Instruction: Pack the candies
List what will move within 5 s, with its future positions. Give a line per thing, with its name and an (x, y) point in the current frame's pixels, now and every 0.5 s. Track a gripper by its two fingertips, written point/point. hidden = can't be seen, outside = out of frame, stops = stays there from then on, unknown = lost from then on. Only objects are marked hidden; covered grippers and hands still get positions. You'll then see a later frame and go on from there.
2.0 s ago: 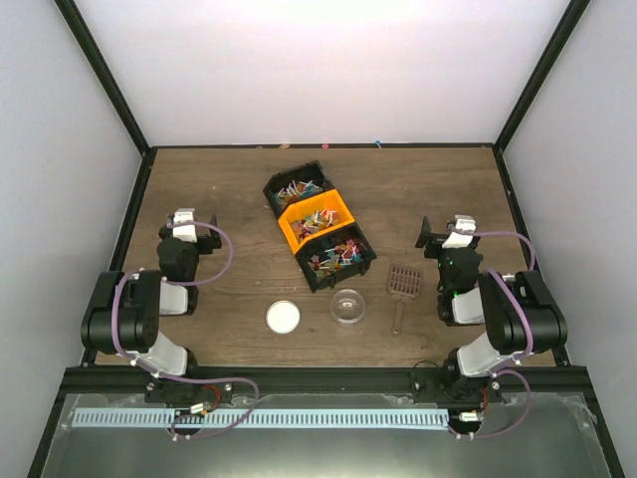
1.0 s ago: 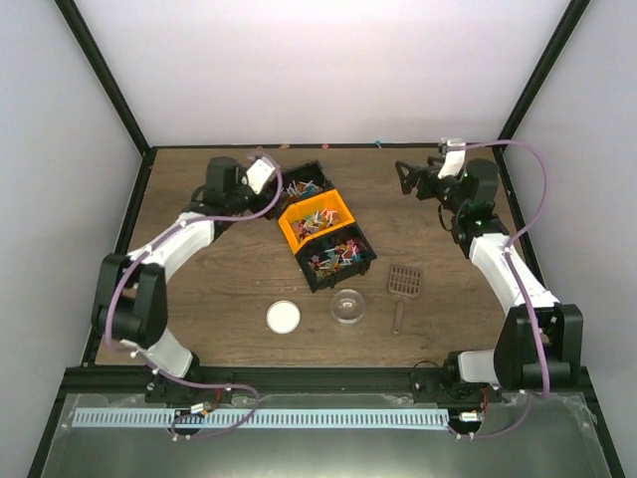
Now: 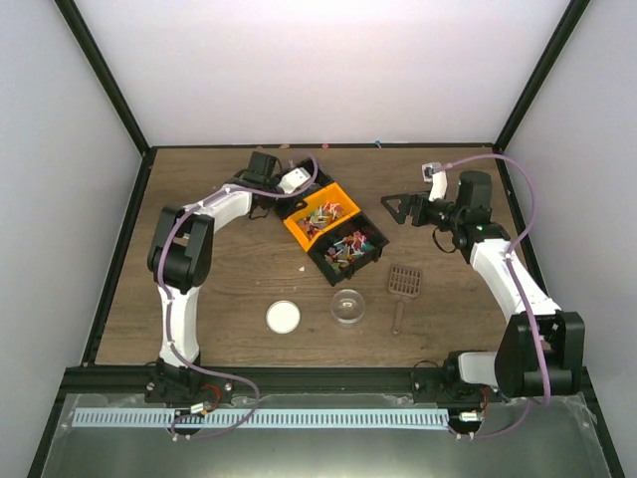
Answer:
black and orange three-compartment candy bin: (326, 219) (328, 209) (313, 198) stops
brown slotted scoop: (403, 292) (403, 292) (403, 292) (403, 292) (395, 281) (385, 269) (374, 243) (369, 229) (369, 223) (373, 225) (377, 227)
robot's left gripper: (301, 201)/(305, 205) (301, 198)/(306, 200) (286, 199)/(295, 198) (281, 202)/(305, 198) (276, 192)/(304, 189) (279, 199)/(307, 197) (317, 210)/(335, 202) (341, 195)/(341, 185) (356, 207)/(356, 200) (368, 211)/(369, 207) (368, 211)/(368, 211)
robot's right gripper: (382, 200)/(406, 196) (389, 195)/(415, 198) (402, 222)/(435, 236) (388, 266)/(423, 279) (387, 277)/(421, 288) (385, 275)/(415, 285) (369, 216)/(386, 230) (373, 209)/(366, 228) stops

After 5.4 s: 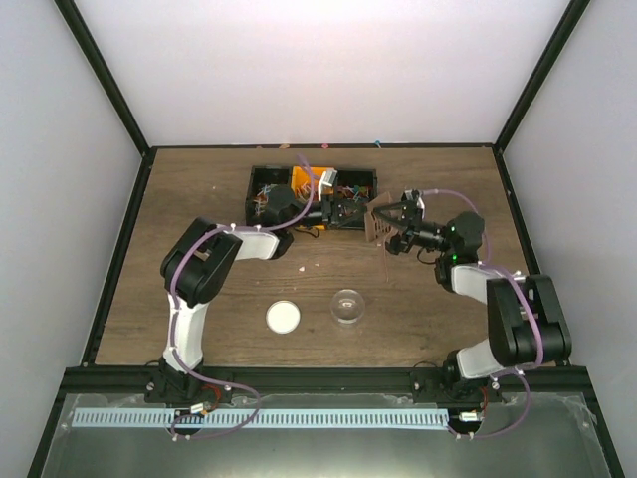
brown slotted scoop: (380, 228) (378, 224) (377, 219) (376, 219) (376, 221) (372, 221) (366, 222) (364, 224) (364, 225) (366, 225) (373, 206)
robot's left gripper: (366, 210)/(366, 209) (358, 209)/(358, 209) (355, 206)/(355, 206) (353, 209)/(353, 209) (351, 209)/(355, 204) (331, 196)/(344, 183) (341, 194)/(353, 187) (350, 213)/(357, 209) (352, 215)/(354, 214) (352, 216)/(354, 215) (358, 194)/(359, 193)
robot's right gripper: (375, 211)/(368, 230) (387, 206)/(393, 224) (388, 222)/(401, 234) (388, 243)/(393, 247) (389, 246)/(389, 247) (387, 248)/(387, 248) (381, 248)/(382, 248) (379, 250)/(379, 250) (376, 251)/(381, 252) (374, 228)/(387, 236) (391, 225)/(394, 236)

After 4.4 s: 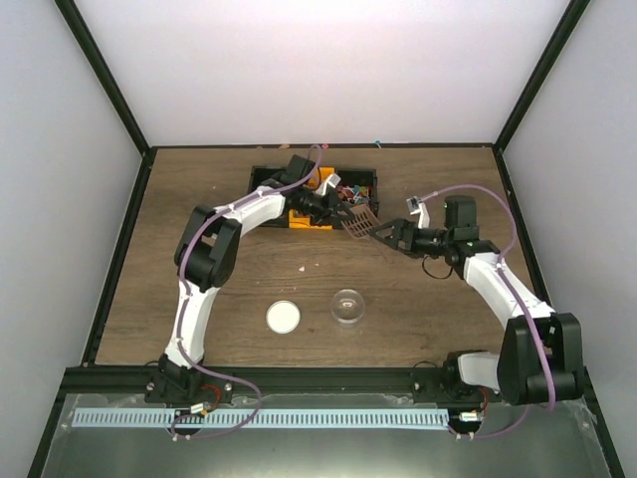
brown slotted scoop: (365, 227) (372, 208) (372, 204) (372, 204) (372, 205) (371, 207) (372, 196) (364, 189) (366, 203) (366, 206) (367, 213)
robot's left gripper: (352, 219)/(353, 218) (358, 195)/(359, 194) (355, 196)/(357, 195) (355, 196)/(357, 195) (356, 197)/(357, 196) (355, 199)/(357, 198) (313, 189)/(331, 176) (249, 181)/(272, 179) (238, 198)/(253, 197) (253, 209)/(256, 209) (257, 227)/(261, 227)
robot's right gripper: (371, 232)/(385, 239) (391, 222)/(396, 233) (392, 220)/(393, 228) (388, 223)/(389, 228) (387, 223)/(388, 229) (387, 227)/(387, 229) (388, 214)/(388, 216) (372, 200)/(373, 202) (372, 206)/(373, 209) stops

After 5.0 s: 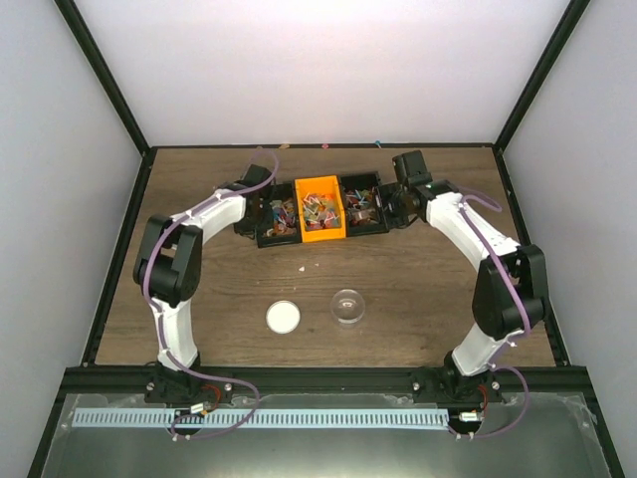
brown slotted scoop: (367, 214) (367, 218) (362, 206) (365, 214) (364, 211) (369, 210) (372, 208) (375, 207) (377, 211) (376, 230) (374, 251)
robot's left gripper: (257, 228)/(260, 228) (257, 233)/(260, 232) (258, 233)/(261, 232) (258, 233)/(261, 232) (259, 230)/(262, 230) (260, 228)/(263, 227) (262, 228)/(268, 227) (263, 228)/(279, 223) (262, 222)/(283, 216) (274, 236)/(295, 232) (316, 285)/(337, 289)
robot's right gripper: (370, 209)/(370, 212) (367, 218)/(368, 221) (360, 206)/(360, 209) (363, 215)/(364, 218) (362, 214)/(362, 217) (370, 224)/(370, 227) (375, 224)/(376, 226) (382, 223)/(382, 225) (386, 229)/(387, 231) (388, 258)/(388, 260) (393, 282)/(392, 283)

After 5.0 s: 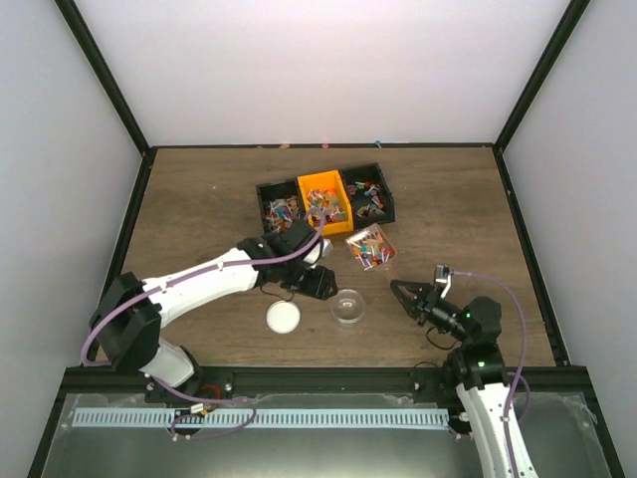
brown slotted scoop: (374, 253) (374, 257) (374, 262) (372, 265) (367, 264) (362, 263) (360, 260) (358, 257) stops
clear round jar: (347, 307) (342, 292) (336, 277) (330, 264) stops
robot's left gripper: (316, 289)/(337, 293) (316, 302)/(336, 307) (314, 272)/(334, 276) (310, 254)/(330, 257) (269, 230)/(289, 228) (270, 233)/(290, 230) (269, 235)/(288, 232) (267, 237)/(286, 234) stops
robot's right gripper: (392, 283)/(392, 285) (391, 286)/(391, 287) (391, 288)/(391, 290) (388, 288)/(388, 290) (382, 276)/(382, 278) (381, 285)/(381, 287) (384, 275)/(385, 276) (377, 276)/(378, 277) (376, 270)/(378, 271) (376, 268)/(378, 269) (371, 270)/(373, 271)

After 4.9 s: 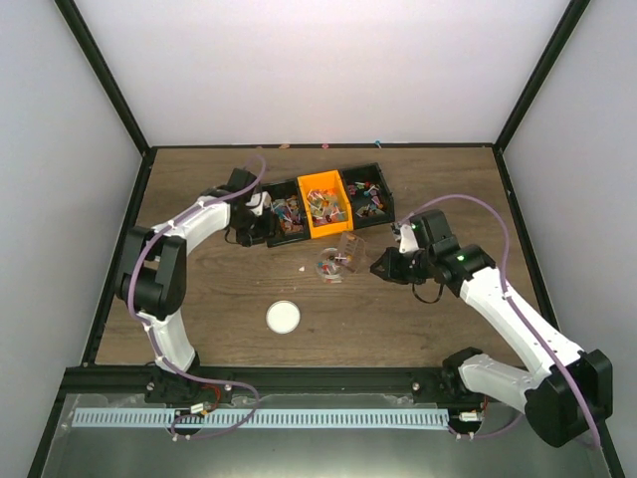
brown slotted scoop: (355, 255) (357, 254) (353, 245) (350, 236) (346, 209) (333, 215) (327, 208) (327, 209) (333, 217) (340, 222) (348, 227)
robot's left gripper: (265, 241)/(283, 236) (264, 237)/(282, 232) (263, 231)/(281, 226) (259, 221)/(275, 218) (258, 219)/(269, 218) (257, 219)/(266, 218) (263, 221)/(266, 221) (262, 222)/(267, 221) (263, 224)/(273, 223) (263, 221)/(273, 219) (261, 217)/(273, 215)
robot's right gripper: (372, 269)/(374, 270) (373, 269)/(376, 270) (366, 272)/(369, 272) (362, 257)/(365, 257) (352, 218)/(354, 220) (337, 224)/(338, 226) (329, 213)/(330, 215) (330, 216)/(331, 219) (341, 228)/(342, 230) (349, 236)/(350, 238) (359, 243)/(359, 245)

